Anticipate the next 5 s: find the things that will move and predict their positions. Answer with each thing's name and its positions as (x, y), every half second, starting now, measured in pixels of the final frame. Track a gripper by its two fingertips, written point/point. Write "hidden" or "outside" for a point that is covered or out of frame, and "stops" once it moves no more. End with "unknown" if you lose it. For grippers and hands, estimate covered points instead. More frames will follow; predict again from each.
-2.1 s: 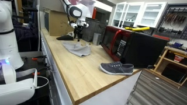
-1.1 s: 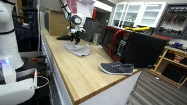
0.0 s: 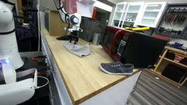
grey cloth: (77, 49) (77, 49) (77, 49) (77, 48) (77, 46) (77, 45) (77, 45) (78, 45) (79, 45) (81, 47) (82, 51)
gripper: (75, 45)/(70, 43) (74, 44)/(70, 43) (73, 45)/(72, 44) (74, 42)/(73, 42) (75, 38)/(75, 38) (75, 36)/(75, 36) (75, 35)/(75, 35) (79, 36)/(79, 36) (83, 39)/(83, 39) (90, 40)/(88, 39) (93, 38)/(87, 36)

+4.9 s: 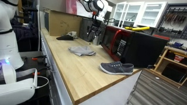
gripper: (93, 39)/(88, 37) (89, 39)/(82, 35) (82, 43)/(77, 39) (79, 49)/(74, 46) (80, 49)/(74, 46) (82, 47)/(75, 46) (83, 43)/(76, 42) (77, 42)/(72, 39) (76, 46)/(72, 44) (79, 52)/(74, 49) (80, 51)/(75, 49)

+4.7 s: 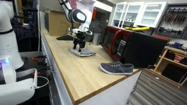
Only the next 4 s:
gripper: (80, 52)/(75, 49) (80, 52)/(76, 51) (82, 52)/(78, 52) (84, 45)/(80, 45) (82, 39)/(78, 38) (79, 35)/(74, 32) (79, 29)/(74, 27) (79, 27)/(74, 25) (79, 24)/(74, 23)

